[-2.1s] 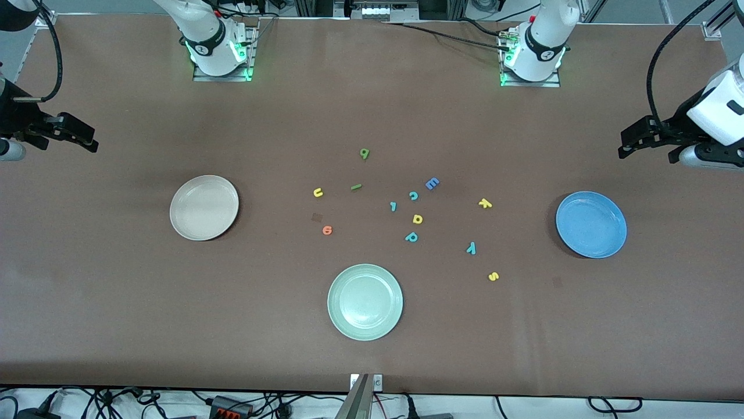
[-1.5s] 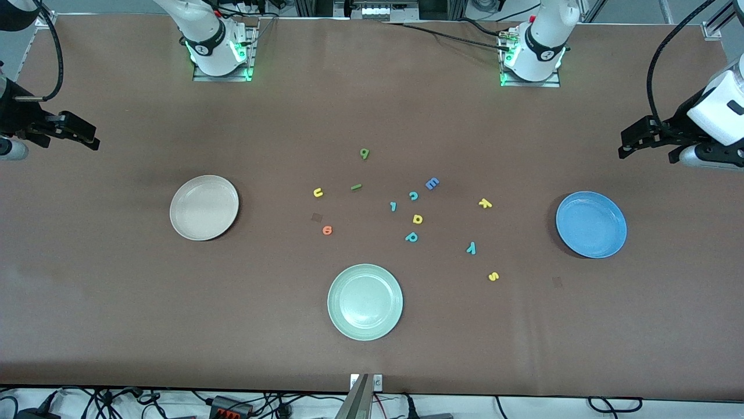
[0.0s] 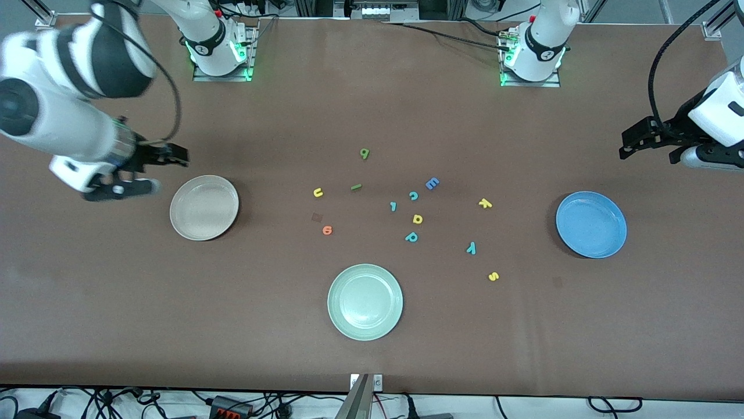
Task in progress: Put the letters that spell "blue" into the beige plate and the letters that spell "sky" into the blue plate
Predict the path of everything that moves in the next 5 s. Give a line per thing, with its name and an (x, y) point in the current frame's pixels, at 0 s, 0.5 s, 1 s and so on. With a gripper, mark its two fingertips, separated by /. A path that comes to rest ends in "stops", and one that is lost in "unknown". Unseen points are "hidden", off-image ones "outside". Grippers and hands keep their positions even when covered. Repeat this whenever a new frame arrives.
robot's left gripper: (622, 155)/(668, 160) (621, 155)/(667, 160) (621, 155)/(667, 160) (621, 155)/(667, 160) (608, 167)/(651, 172) (566, 206)/(604, 212) (521, 266)/(555, 267) (493, 277)/(525, 279) (468, 274)/(498, 277) (477, 278)/(504, 281) (487, 280)/(513, 282)
robot's right gripper: (148, 170)/(187, 165) (226, 181)/(260, 175) (279, 190)/(310, 187) (300, 191)/(330, 189) (303, 193)/(329, 191) (309, 193)/(328, 191) (311, 193)/(328, 191) (315, 195)/(323, 194) (283, 211)/(292, 211) (221, 214)/(230, 215) (197, 207)/(206, 208)

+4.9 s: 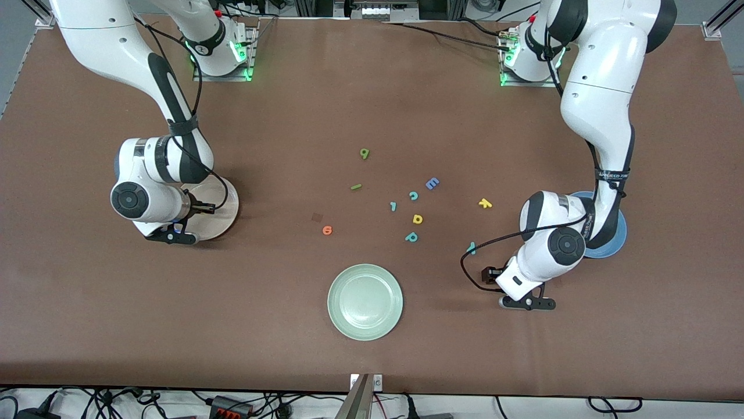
robot's left gripper: (487, 280)/(514, 282) (482, 275)/(503, 276) (489, 275)/(499, 276) (508, 263)/(518, 264) (552, 233)/(562, 233) (573, 223)/(584, 223) (550, 224)/(580, 228) (502, 231)/(532, 241) (464, 237)/(491, 248) (465, 242)/(483, 249) (470, 244)/(477, 247)
robot's right gripper: (197, 207)/(206, 209) (210, 205)/(236, 208) (290, 187)/(316, 202) (339, 180)/(358, 201) (347, 181)/(361, 200) (352, 187)/(358, 195) (353, 187)/(358, 194) (354, 192)/(356, 194) (318, 202)/(320, 204) (245, 209)/(248, 210) (212, 203)/(215, 204)

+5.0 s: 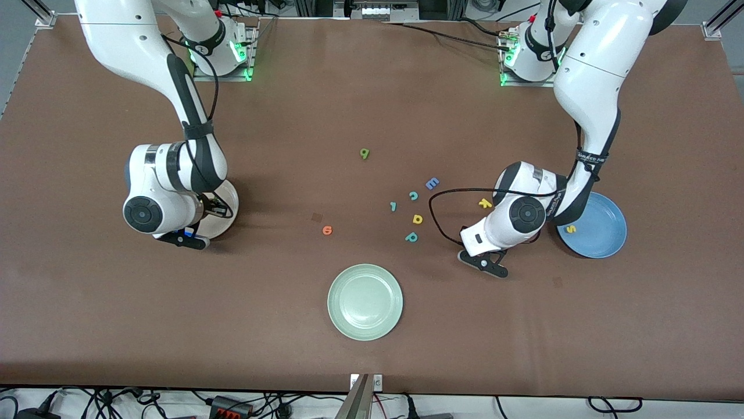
robot's left gripper: (470, 244)/(477, 247) (487, 249)/(490, 251) (555, 223)/(558, 224) (586, 214)/(593, 216) (538, 208)/(563, 220) (490, 195)/(516, 210) (476, 194)/(501, 210) (476, 195)/(500, 211) (481, 200)/(493, 209) (482, 200)/(492, 207) (516, 203)/(528, 209)
robot's right gripper: (212, 203)/(215, 204) (207, 204)/(220, 207) (223, 213)/(255, 217) (285, 226)/(317, 225) (313, 231)/(340, 230) (318, 231)/(336, 230) (322, 232)/(331, 231) (280, 232)/(289, 232) (212, 198)/(221, 197) (190, 199)/(198, 198) (188, 204)/(215, 200)

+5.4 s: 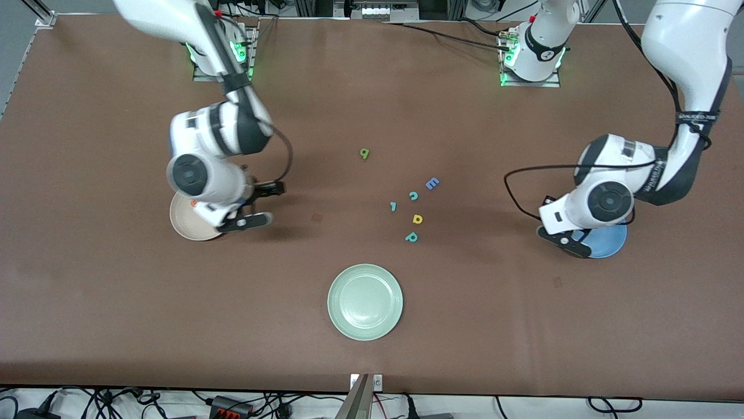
robot's left gripper: (556, 211)/(570, 217) (559, 211)/(580, 220) (564, 219)/(597, 229) (577, 209)/(615, 214) (606, 188)/(652, 189) (622, 184)/(668, 182) (617, 180)/(662, 179) stops
robot's right gripper: (250, 197)/(281, 192) (323, 166)/(352, 171) (353, 152)/(379, 162) (358, 148)/(379, 160) (361, 148)/(378, 158) (364, 150)/(377, 158) (367, 152)/(375, 157) (366, 155)/(373, 159) (335, 184)/(343, 188) (253, 200)/(263, 201) (212, 201)/(221, 202)

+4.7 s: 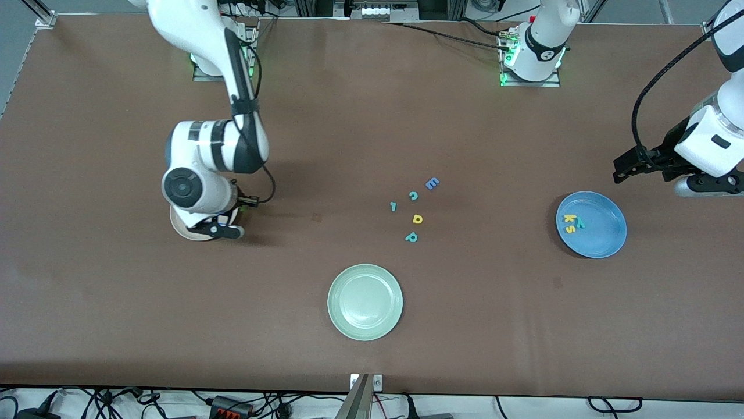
robot's right gripper: (236, 200)/(246, 201) (209, 201)/(218, 202) (198, 201)/(227, 204) (187, 209)/(220, 213) (185, 217)/(219, 219) (141, 211)/(181, 211) (42, 194)/(85, 199) (31, 176)/(78, 180) (45, 150)/(90, 154) stops

